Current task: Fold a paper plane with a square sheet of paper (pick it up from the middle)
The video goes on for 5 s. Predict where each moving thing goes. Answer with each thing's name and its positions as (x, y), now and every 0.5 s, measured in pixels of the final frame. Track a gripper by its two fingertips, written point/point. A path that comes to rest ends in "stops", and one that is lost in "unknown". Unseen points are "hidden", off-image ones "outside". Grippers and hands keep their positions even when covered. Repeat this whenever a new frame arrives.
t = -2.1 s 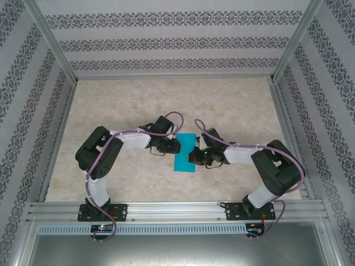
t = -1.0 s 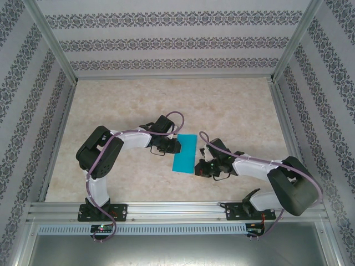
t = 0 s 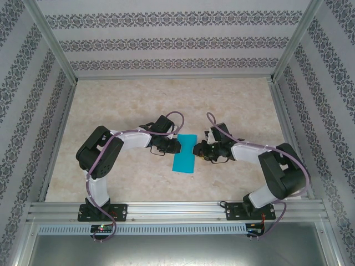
folded turquoise paper: (185, 154) (185, 154) (185, 154) (184, 153) (184, 152) (183, 145) (182, 134) (179, 126) (180, 125) (179, 127) (180, 135)
robot's left gripper: (175, 152)/(179, 152) (175, 152)/(179, 152) (176, 152)/(179, 152) (176, 152)/(179, 152) (176, 152)/(180, 152) (170, 152)/(178, 153) (163, 144)/(173, 143) (165, 145)/(174, 143) (167, 143)/(171, 142) (169, 143)/(169, 143) (170, 149)/(170, 149)
robot's right gripper: (193, 153)/(196, 155) (192, 151)/(196, 153) (192, 149)/(197, 151) (189, 146)/(193, 148) (188, 145)/(191, 146) (189, 142)/(190, 142) (187, 128)/(187, 128) (185, 119)/(185, 119) (185, 118)/(185, 118) (185, 119)/(185, 119) (184, 129)/(184, 130)

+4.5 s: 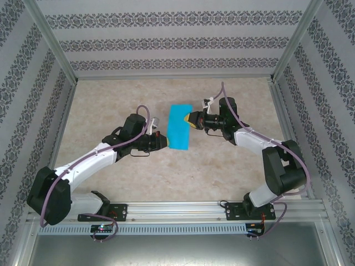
folded turquoise paper: (179, 127) (180, 135) (181, 141) (187, 140) stops
robot's left gripper: (169, 143)/(169, 143) (170, 149)/(170, 149) (173, 153)/(174, 153) (175, 153)/(175, 152) (175, 152)/(176, 152) (175, 153)/(175, 152) (179, 150)/(179, 150) (183, 147)/(184, 146) (184, 149)/(184, 149) (184, 149)/(184, 148) (188, 142)/(188, 142)
robot's right gripper: (185, 119)/(185, 119) (184, 130)/(184, 130) (185, 136)/(186, 138) (191, 136)/(197, 139) (196, 133)/(200, 135) (189, 136)/(191, 137) (189, 140)/(190, 141) (189, 140)/(190, 140) (190, 138)/(191, 138) (191, 132)/(192, 132) (191, 134)/(192, 134)

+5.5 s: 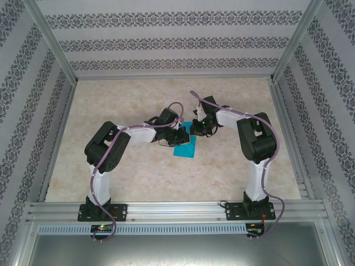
robot's right gripper: (191, 134)/(192, 134) (191, 134)/(192, 134) (191, 134)/(192, 134) (191, 134)/(192, 135) (191, 134)/(192, 134) (191, 134)/(192, 134) (191, 134)/(192, 135) (191, 134)/(191, 135) (194, 133)/(194, 133) (195, 144)/(195, 144) (194, 145)/(194, 145)

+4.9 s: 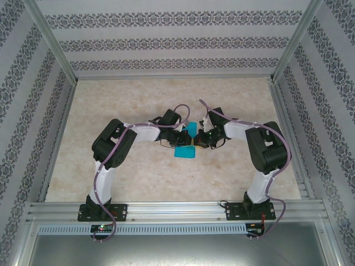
robot's left gripper: (190, 145)/(191, 145) (190, 144)/(191, 144) (188, 144)/(189, 143) (184, 141)/(186, 140) (182, 138)/(183, 138) (184, 134)/(185, 134) (185, 140)/(186, 140) stops

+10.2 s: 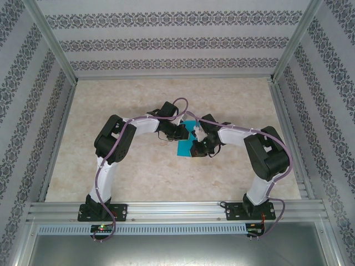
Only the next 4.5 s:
robot's right gripper: (192, 156)/(192, 156) (195, 154)/(195, 154) (196, 154)/(196, 154) (199, 153)/(199, 153) (194, 149)/(199, 149) (196, 145)/(200, 146) (194, 149)/(199, 150) (195, 148)/(196, 148) stops

